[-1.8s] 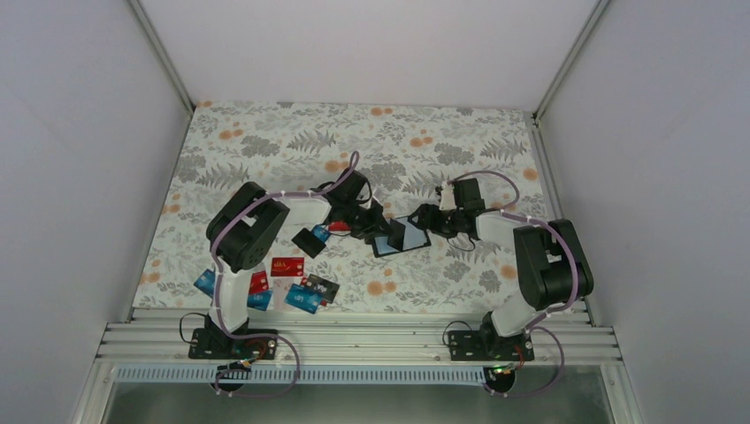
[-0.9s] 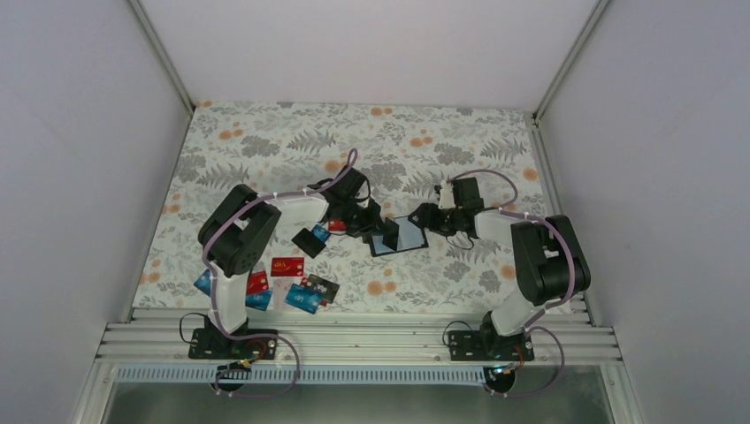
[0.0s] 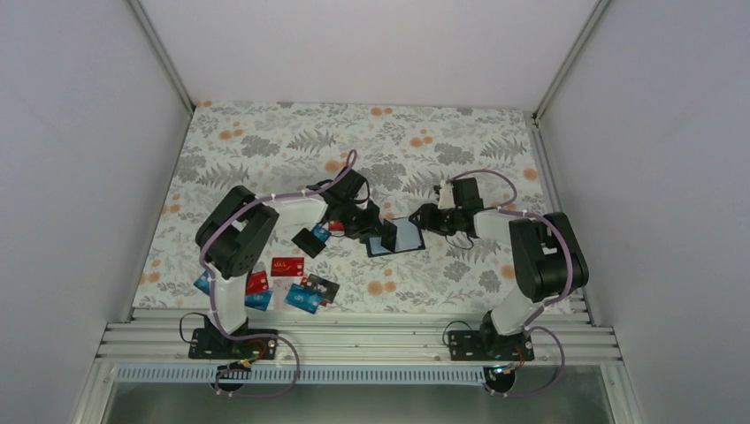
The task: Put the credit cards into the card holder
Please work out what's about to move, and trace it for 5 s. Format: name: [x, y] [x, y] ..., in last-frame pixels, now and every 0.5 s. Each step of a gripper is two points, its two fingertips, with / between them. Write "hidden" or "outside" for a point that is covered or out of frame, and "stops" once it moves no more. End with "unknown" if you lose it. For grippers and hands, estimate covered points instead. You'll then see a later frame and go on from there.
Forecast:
robot's left gripper: [386, 235]/[386, 235] [388, 235]/[388, 235] [389, 235]/[389, 235] [388, 235]/[388, 235] [387, 235]/[387, 234] [386, 236]/[386, 236] [382, 236]/[383, 236] [383, 237]/[384, 237] [388, 239]/[389, 238] [392, 242]/[400, 238] [387, 242]/[407, 234]
robot's right gripper: [410, 219]/[421, 223] [412, 221]/[417, 223] [413, 224]/[417, 226] [413, 229]/[418, 230] [413, 229]/[417, 231] [411, 230]/[415, 231] [410, 235]/[412, 235] stops

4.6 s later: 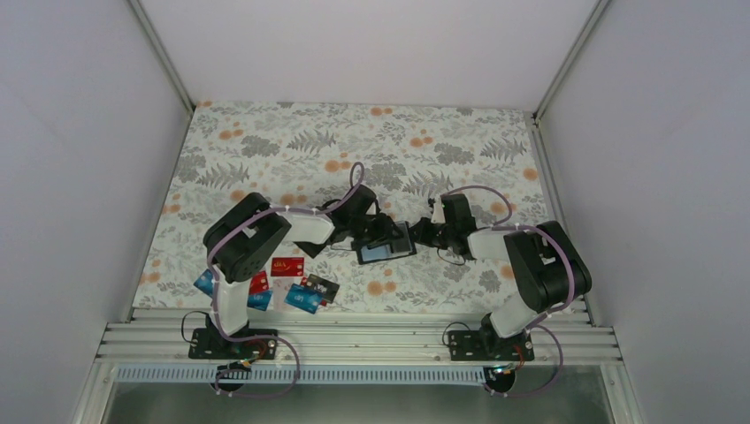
robot's left gripper: [392, 242]/[403, 237] [383, 242]/[409, 233] [368, 234]/[397, 228] [324, 252]/[356, 248] [296, 284]/[325, 275] [287, 305]/[312, 292] [287, 312]/[307, 297] [295, 309]/[312, 295] [298, 308]/[316, 294] [293, 313]/[312, 299] [295, 314]/[314, 301]
robot's right gripper: [408, 235]/[409, 235] [405, 237]/[406, 237] [403, 237]/[404, 237] [409, 240]/[415, 241] [367, 249]/[370, 249] [320, 288]/[322, 287] [315, 300]/[315, 299] [316, 291]/[317, 291] [316, 291]/[317, 290] [317, 280]/[318, 279] [321, 287]/[322, 287]

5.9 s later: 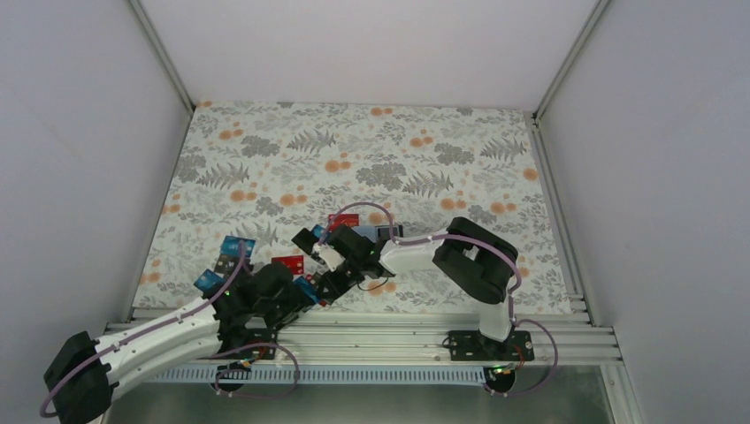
blue credit card: [305, 290] [304, 290] [305, 292] [305, 282] [304, 276] [304, 252] [312, 215] [353, 185] [379, 179] [385, 181] [389, 187]
robot's left gripper: [298, 314]/[313, 302] [299, 314]/[310, 303] [301, 312]/[306, 307] [301, 310]/[305, 308] [305, 286]/[305, 286] [305, 271]/[305, 271] [315, 232]/[316, 232] [353, 204]/[353, 204] [378, 201]/[378, 201] [383, 203]/[383, 203] [384, 204]/[384, 204]
robot's right gripper: [318, 296]/[318, 296] [317, 299]/[317, 299] [316, 300]/[317, 300] [316, 301]/[317, 300] [317, 300]/[317, 300] [329, 286]/[331, 285] [361, 217]/[371, 215] [388, 207]/[394, 209] [391, 198]/[395, 198] [393, 185]/[394, 185] [394, 184]/[394, 184]

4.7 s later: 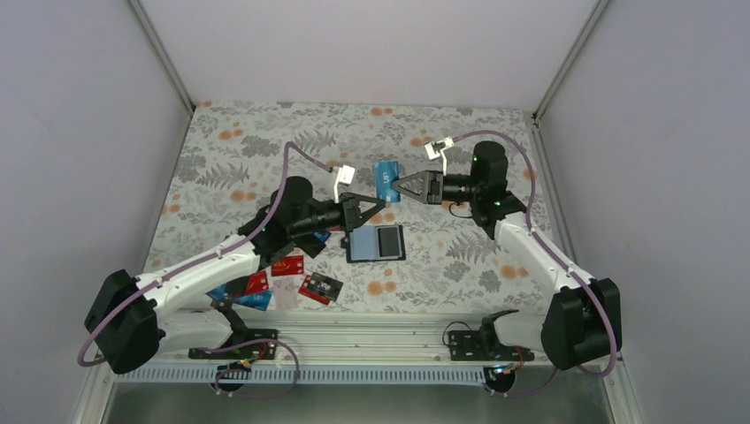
blue credit card: [388, 182] [389, 191] [391, 206] [394, 223] [391, 238] [388, 242] stops
robot's left gripper: [384, 204]/[384, 204] [381, 212]/[383, 212] [367, 219]/[376, 221] [355, 232]/[367, 233] [353, 240]/[360, 240] [354, 239]/[360, 240] [351, 242]/[355, 242] stops
robot's right gripper: [393, 184]/[394, 184] [395, 191]/[395, 191] [398, 207]/[398, 207] [400, 224]/[401, 224] [393, 241]/[394, 242] [389, 246]/[390, 246] stops

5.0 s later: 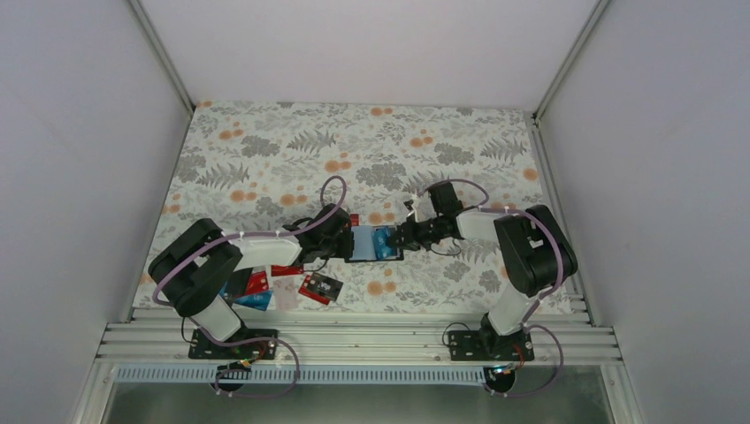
blue credit card: [386, 242] [384, 241] [382, 240] [381, 239] [377, 240] [374, 241] [369, 242] [366, 243] [364, 244] [362, 246] [358, 247]
robot's right gripper: [387, 243]/[388, 243] [385, 242]/[385, 242] [383, 238]/[384, 239] [383, 239]/[383, 239] [379, 240]/[380, 241] [376, 243]/[376, 243] [371, 244]/[372, 244] [368, 245]/[368, 245] [365, 246]/[369, 248] [372, 251]/[382, 253] [376, 237]/[384, 238]

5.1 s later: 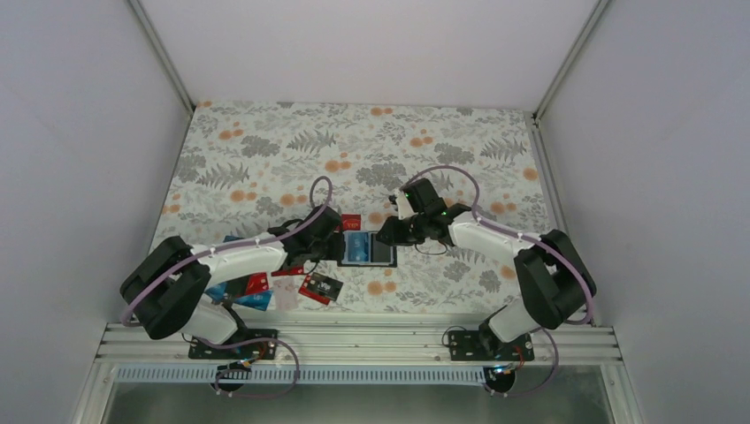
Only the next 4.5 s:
blue credit card: [357, 247] [357, 247] [357, 247] [356, 246] [357, 246] [358, 246] [366, 247] [375, 249] stops
robot's left gripper: [337, 245]/[344, 245] [343, 246]/[354, 246] [341, 248]/[353, 249] [344, 248]/[355, 249] [345, 247]/[355, 248] [350, 247]/[358, 247] [360, 242]/[368, 242] [376, 239]/[384, 240] [378, 237]/[395, 239] [324, 256]/[345, 256]
robot's right gripper: [377, 238]/[382, 238] [370, 246]/[370, 246] [369, 247]/[370, 247] [365, 249]/[366, 249] [364, 249]/[365, 249] [363, 249]/[364, 249] [367, 245]/[370, 245] [390, 233]/[397, 233] [394, 230]/[403, 230] [363, 250]/[370, 247]

